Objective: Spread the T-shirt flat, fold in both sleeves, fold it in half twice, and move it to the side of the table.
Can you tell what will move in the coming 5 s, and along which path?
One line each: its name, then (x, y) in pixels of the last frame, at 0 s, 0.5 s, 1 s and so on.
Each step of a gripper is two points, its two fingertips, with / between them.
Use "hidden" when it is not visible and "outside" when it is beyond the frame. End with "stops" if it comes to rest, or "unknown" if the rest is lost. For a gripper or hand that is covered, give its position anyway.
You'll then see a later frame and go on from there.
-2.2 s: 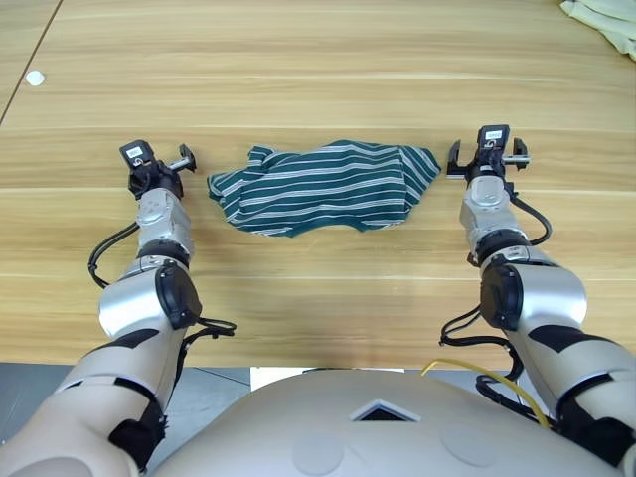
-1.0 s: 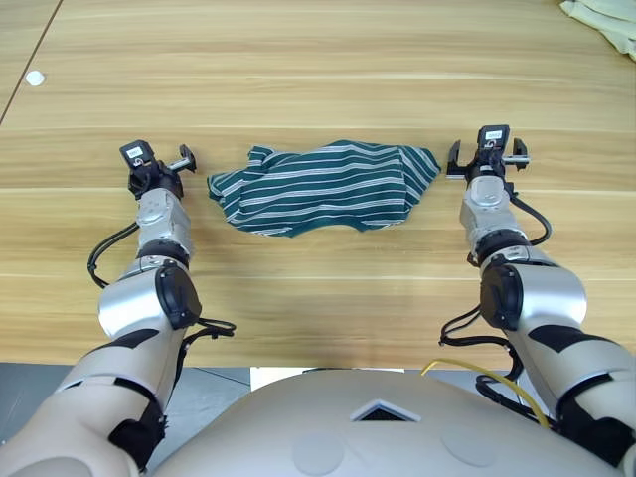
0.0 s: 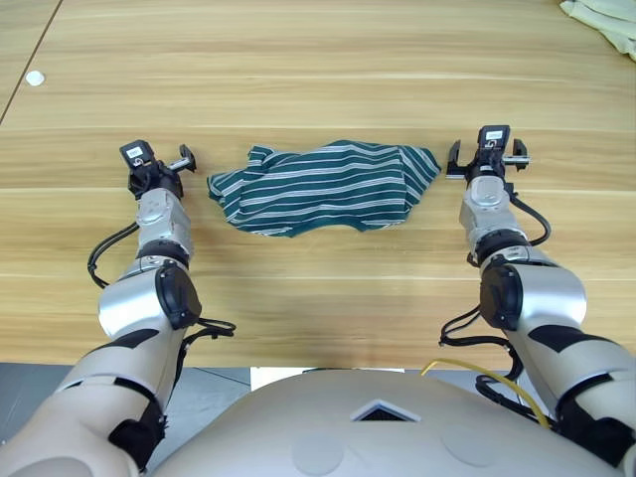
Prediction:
green striped T-shirt: (326, 188) (326, 188) (326, 188) (326, 188) (332, 187) (338, 188) stops
left gripper: (135, 153)/(184, 145) (112, 98)/(155, 81) (245, 165)/(271, 213) (266, 177)/(284, 233) (265, 176)/(275, 227) (269, 182)/(271, 232) (269, 194)/(269, 245) (267, 206)/(266, 254) (263, 211)/(258, 238) (265, 221)/(261, 229) (262, 222)/(260, 226)
right gripper: (459, 140)/(517, 138) (425, 96)/(488, 81) (386, 165)/(438, 109) (403, 173)/(445, 118) (418, 174)/(450, 122) (435, 177)/(460, 124) (427, 208)/(446, 154) (407, 246)/(418, 194) (411, 238)/(416, 194) (410, 229)/(412, 208) (408, 227)/(409, 222)

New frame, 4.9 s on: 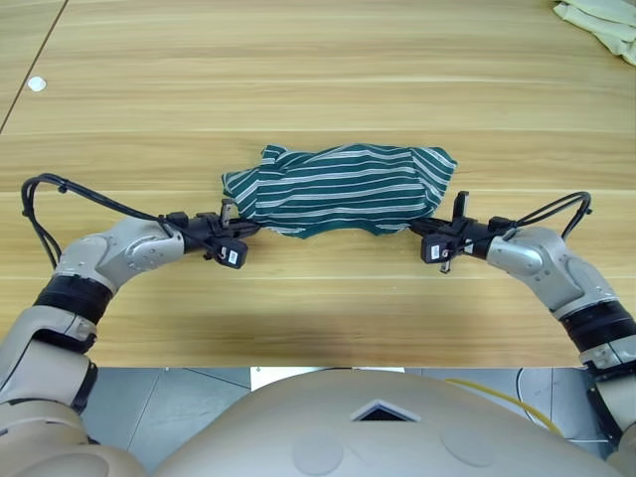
green striped T-shirt: (340, 189) (340, 189) (340, 189) (339, 187) (339, 184) (340, 198) (348, 280) hidden hidden (355, 171) (356, 191)
left gripper: (263, 224)/(261, 228) (257, 216)/(256, 220) (259, 209)/(258, 220) (264, 207)/(264, 220) (271, 210)/(271, 219) (272, 221)/(271, 227) (245, 264)/(243, 271) outside outside (270, 232)/(268, 236) (262, 257)/(262, 264)
right gripper: (408, 227)/(409, 222) (408, 227)/(409, 222) (408, 227)/(409, 222) (415, 214)/(417, 209) (427, 194)/(429, 188) (445, 194)/(447, 188) (486, 276)/(488, 268) outside outside (443, 235)/(445, 230) (440, 274)/(443, 252)

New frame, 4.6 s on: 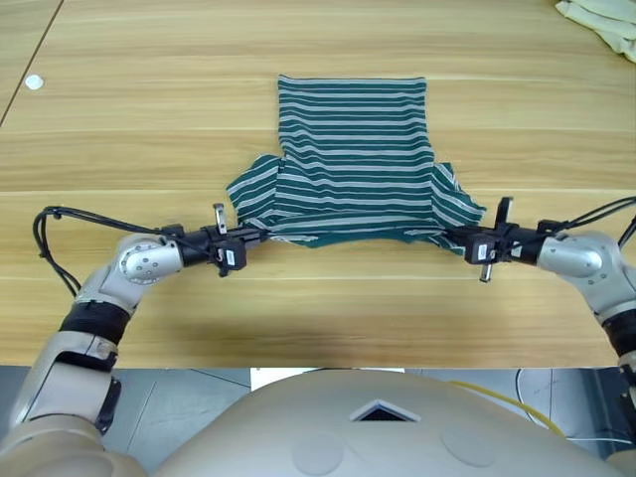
green striped T-shirt: (355, 171) (357, 196) (359, 208) (362, 207) (368, 204) (370, 204) (371, 206) stops
left gripper: (270, 232)/(268, 236) (260, 263)/(261, 271) (252, 255)/(254, 281) (247, 225)/(253, 275) (242, 203)/(257, 268) (234, 204)/(251, 268) (235, 200)/(245, 257) (241, 196)/(238, 241) (240, 200)/(234, 236) (244, 200)/(239, 228) (246, 204)/(243, 222)
right gripper: (443, 235)/(445, 230) (440, 284)/(442, 258) (441, 303)/(449, 249) (451, 282)/(465, 214) (467, 233)/(486, 177) (473, 233)/(493, 178) (472, 241)/(494, 184) (463, 251)/(487, 190) (459, 247)/(485, 186) (455, 246)/(481, 185) (453, 247)/(478, 186)

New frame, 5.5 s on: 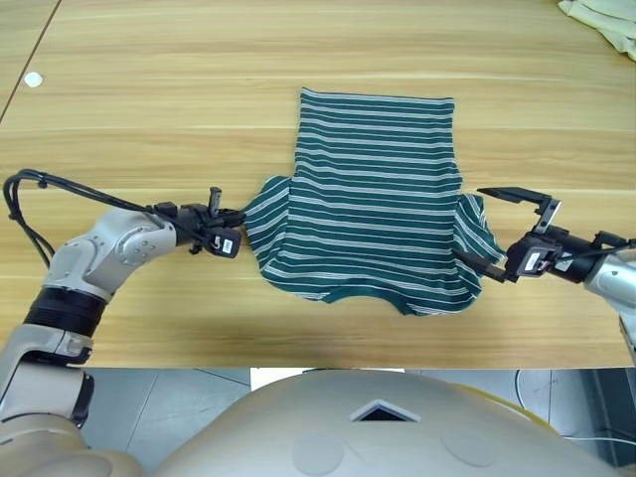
left gripper: (246, 214)/(245, 218) (262, 192)/(261, 197) (286, 198)/(284, 203) (302, 204)/(300, 209) (318, 210)/(316, 215) (326, 208)/(324, 219) (328, 200)/(328, 221) (330, 196)/(331, 221) stops
right gripper: (452, 250)/(477, 190) (448, 254)/(472, 193) (444, 255)/(467, 193) (441, 255)/(465, 192) (439, 255)/(464, 192) (455, 245)/(483, 183) (482, 226)/(516, 169) (497, 228)/(530, 174) (491, 260)/(515, 208) (491, 260)/(502, 227) (499, 253)/(502, 240)

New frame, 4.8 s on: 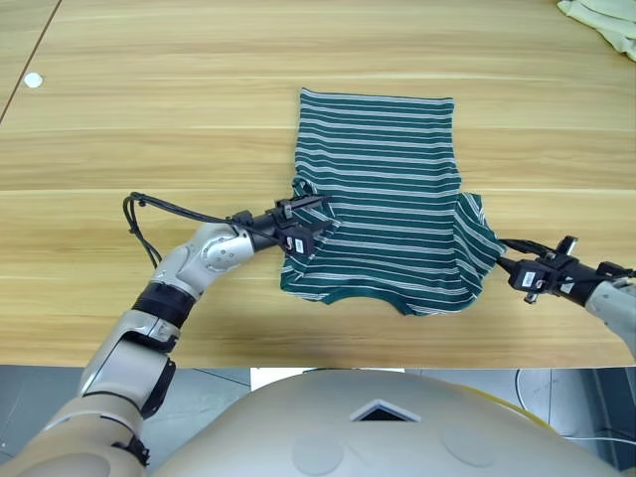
left gripper: (332, 197)/(333, 222) (332, 197)/(333, 222) (332, 197)/(333, 222) (331, 196)/(332, 221) (332, 196)/(333, 221) (332, 196)/(333, 221) (332, 196)/(333, 221) (336, 194)/(338, 220) (298, 209)/(302, 253) (287, 247)/(285, 297) (291, 242)/(292, 292)
right gripper: (495, 258)/(499, 241) (505, 244)/(506, 238) (503, 221)/(505, 216) (457, 221)/(459, 215) (426, 228)/(428, 222) (412, 231)/(414, 225) (407, 233)/(409, 228) (399, 224)/(409, 205) (470, 212)/(498, 168) (474, 276)/(486, 225) (441, 318)/(450, 265)

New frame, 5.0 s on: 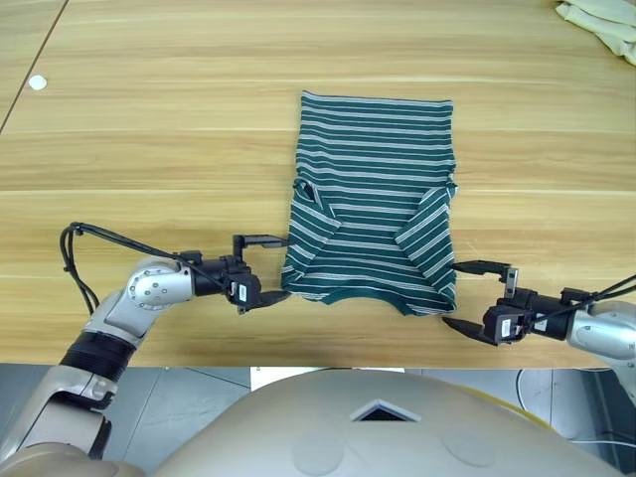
green striped T-shirt: (374, 203) (374, 203) (374, 203) (374, 204) (362, 222) (358, 244) (357, 211) (359, 194) (358, 182) stops
left gripper: (291, 242)/(292, 292) (295, 245)/(292, 289) (294, 264)/(292, 286) (296, 271)/(294, 278) (295, 305)/(293, 310) (281, 303)/(279, 310) (272, 231)/(271, 238) (281, 174)/(281, 182) (284, 123)/(286, 129) (293, 125)/(295, 131) (292, 130)/(295, 136)
right gripper: (441, 318)/(450, 265) (438, 314)/(443, 276) (446, 301)/(448, 286) (446, 298)/(447, 291) (438, 307)/(439, 301) (440, 326)/(442, 320) (428, 242)/(430, 236) (438, 182)/(440, 176) (436, 151)/(439, 145) (432, 138)/(436, 131) (427, 137)/(433, 127)

